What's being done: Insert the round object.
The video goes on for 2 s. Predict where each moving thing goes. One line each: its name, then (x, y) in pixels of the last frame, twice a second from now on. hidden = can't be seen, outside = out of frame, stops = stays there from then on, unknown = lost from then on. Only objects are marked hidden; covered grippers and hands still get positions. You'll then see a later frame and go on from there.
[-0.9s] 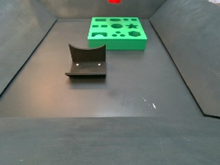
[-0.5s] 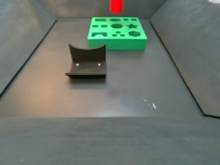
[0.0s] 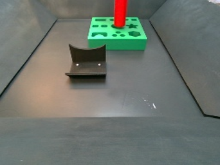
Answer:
red cylinder peg: (120, 13) (118, 13) (118, 14) (117, 14) (115, 13)

